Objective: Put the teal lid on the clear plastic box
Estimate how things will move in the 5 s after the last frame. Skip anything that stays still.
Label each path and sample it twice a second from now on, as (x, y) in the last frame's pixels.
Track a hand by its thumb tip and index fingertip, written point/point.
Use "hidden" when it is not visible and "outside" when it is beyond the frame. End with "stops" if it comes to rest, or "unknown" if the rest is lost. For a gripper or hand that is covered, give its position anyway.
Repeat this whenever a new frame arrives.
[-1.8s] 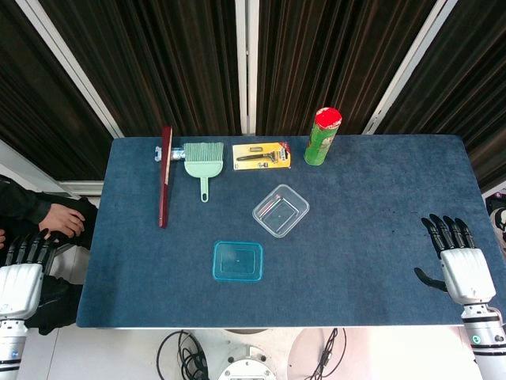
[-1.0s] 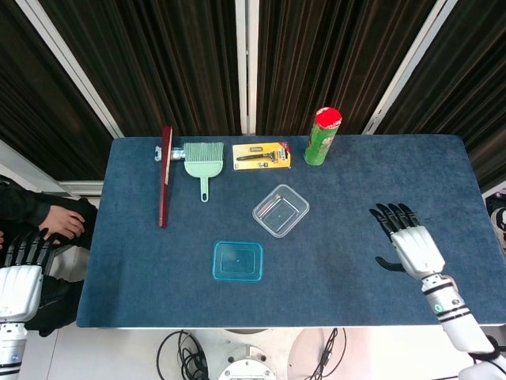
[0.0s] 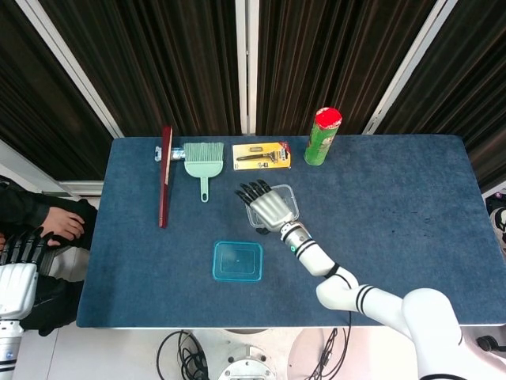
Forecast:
clear plastic box: (272, 207) (271, 206) (271, 206) (272, 214) (274, 219) stops
left robot hand: (55, 280)/(52, 234) (58, 279)/(54, 234) (60, 277)/(55, 233) (59, 278)/(55, 233) (62, 280)/(64, 232) (122, 283)/(139, 234) (172, 285)/(196, 238) (206, 286)/(231, 239) (217, 284)/(240, 238) (223, 283)/(242, 238) (223, 286)/(244, 242)
right robot hand: (257, 230)/(236, 192) (267, 214)/(251, 180) (277, 192)/(263, 168) (281, 204)/(267, 180) (294, 212)/(279, 187) (320, 217)/(309, 177) (368, 236)/(366, 187) (385, 244)/(386, 194) (388, 245)/(391, 196) (390, 246)/(393, 196) (392, 247)/(397, 198)

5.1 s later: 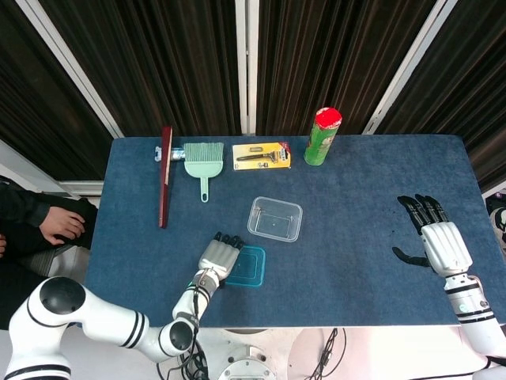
teal lid: (240, 265) (232, 257) (251, 230) (274, 218) stops
left robot hand: (223, 287)/(244, 243) (210, 279)/(235, 231) (228, 249)/(256, 204) (254, 236)/(279, 192) (258, 235)/(282, 194) (259, 235)/(285, 196) (259, 235)/(285, 196) (256, 236)/(281, 196) (256, 234)/(281, 192) (249, 236)/(272, 200) (246, 237)/(268, 205)
right robot hand: (393, 248)/(398, 198) (395, 249)/(402, 198) (405, 250)/(414, 198) (406, 249)/(416, 197) (410, 249)/(421, 197) (414, 250)/(426, 198) (417, 252)/(429, 199) (418, 252)/(431, 199) (419, 253)/(432, 200) (416, 254)/(428, 202) (415, 255)/(427, 203)

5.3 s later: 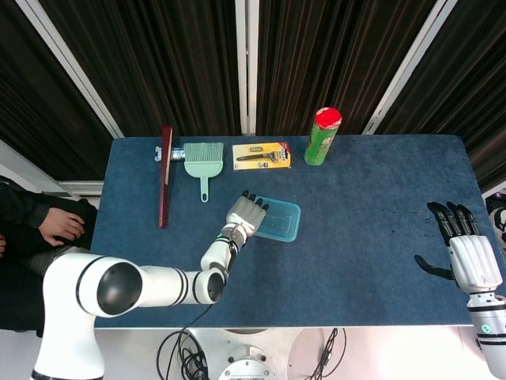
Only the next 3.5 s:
left robot hand: (246, 237)/(268, 206) (242, 251)/(267, 220) (237, 256)/(259, 226) (240, 256)/(263, 226) (257, 263)/(284, 231) (261, 263)/(288, 233) (247, 251)/(272, 210) (137, 238)/(139, 191)
right robot hand: (415, 256)/(428, 203) (412, 258)/(423, 206) (409, 258)/(419, 207) (410, 259)/(421, 207) (412, 259)/(424, 207) (416, 259)/(428, 207) (420, 263)/(432, 210) (422, 267)/(434, 215)

